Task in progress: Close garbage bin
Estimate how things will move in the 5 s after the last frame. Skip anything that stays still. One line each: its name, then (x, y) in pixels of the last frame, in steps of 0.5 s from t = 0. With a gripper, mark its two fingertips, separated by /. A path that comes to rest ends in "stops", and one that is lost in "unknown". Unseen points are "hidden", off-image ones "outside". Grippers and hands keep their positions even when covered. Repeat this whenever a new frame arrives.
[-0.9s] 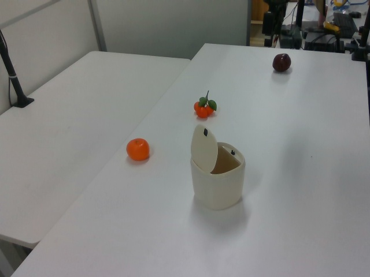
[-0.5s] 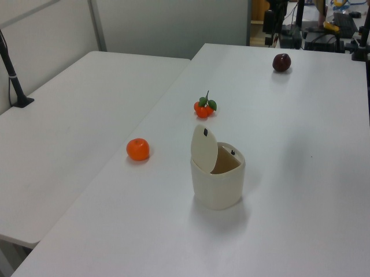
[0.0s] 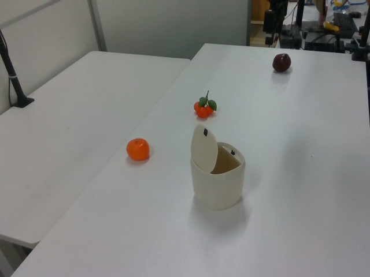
cream garbage bin lid: (204, 149) (204, 149) (204, 149) (204, 149) (204, 149) (204, 149) (204, 149) (204, 149) (210, 150) (215, 153) (217, 157)
gripper: (280, 35)/(271, 46) (277, 42)/(274, 46) (275, 44)/(275, 45) (254, 48)/(254, 48) (230, 69)/(230, 69) (207, 99)/(207, 99) (203, 119)/(203, 119) (203, 130)/(203, 130) (214, 138)/(215, 138) (228, 140)/(228, 140) (232, 149)/(232, 150)

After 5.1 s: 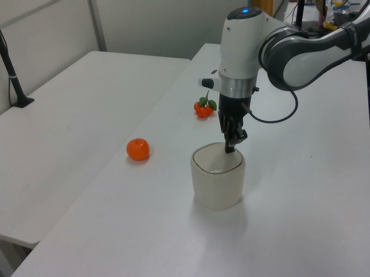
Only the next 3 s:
gripper: (232, 151)/(232, 152) (232, 153)/(232, 153) (232, 153)/(232, 154) (231, 151)/(231, 152) (237, 111)/(237, 111) (259, 66)/(259, 66) (279, 48)/(279, 48)

